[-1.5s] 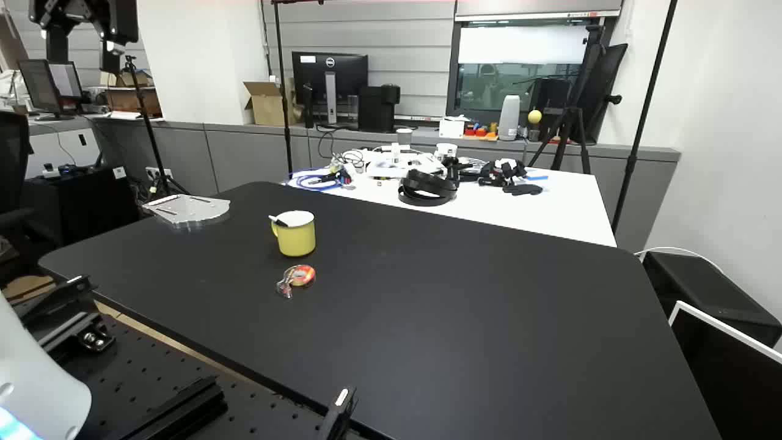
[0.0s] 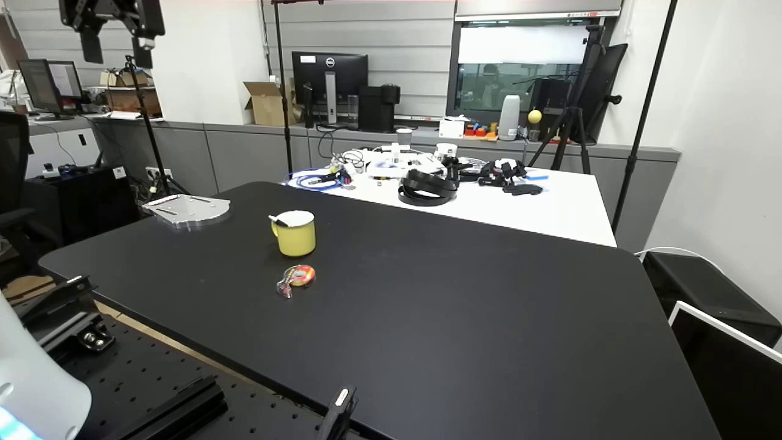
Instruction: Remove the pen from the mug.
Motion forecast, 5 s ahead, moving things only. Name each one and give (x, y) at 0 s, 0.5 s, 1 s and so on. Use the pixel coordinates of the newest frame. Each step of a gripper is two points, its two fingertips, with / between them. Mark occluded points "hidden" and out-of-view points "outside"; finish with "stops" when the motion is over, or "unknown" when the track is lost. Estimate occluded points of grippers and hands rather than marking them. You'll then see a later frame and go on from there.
gripper: (143, 67)/(97, 62) (194, 30)/(155, 27) outside outside (319, 16)/outside (339, 74)/(324, 57) (347, 111)/(329, 94) (347, 110)/(328, 93) (322, 146)/(306, 128) (308, 196)/(297, 176) (294, 218)/(285, 198)

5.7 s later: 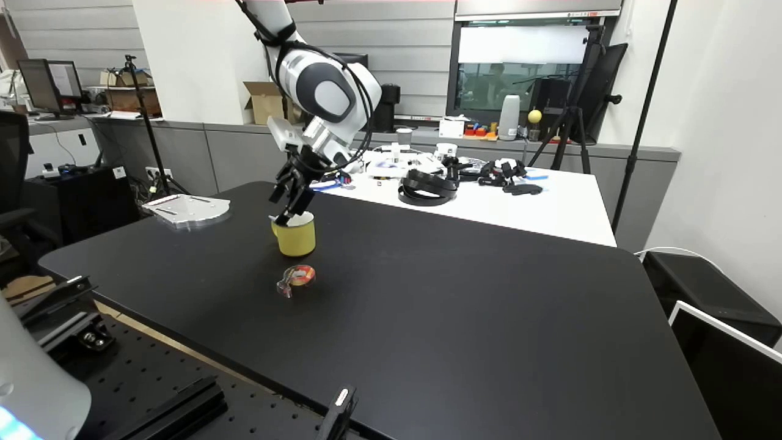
black and white pen: (286, 227) (286, 227) (286, 227) (286, 227) (287, 230) (287, 224) (280, 202) (271, 190) (266, 197) (260, 204) (257, 218)
gripper: (281, 223)/(273, 203) (280, 227)/(273, 206) (280, 233)/(272, 212) (274, 233)/(271, 222) (270, 229)/(270, 226) (268, 223)/(267, 221) (262, 196)/(261, 193) (245, 163)/(243, 160) (232, 174)/(229, 171) (242, 207)/(239, 204) (237, 223)/(234, 221)

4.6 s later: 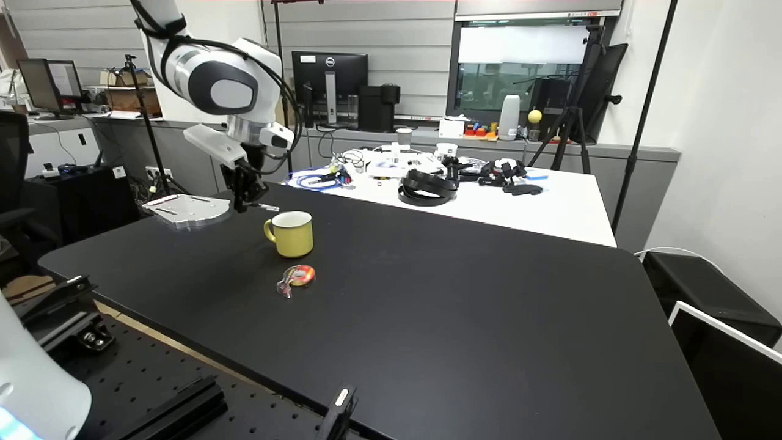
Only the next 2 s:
black and white pen: (259, 205) (256, 221) (253, 237) (253, 247) (254, 249)
gripper: (243, 210)/(240, 208) (236, 226)/(233, 224) (238, 245)/(234, 243) (239, 260)/(235, 258) (246, 264)/(233, 258)

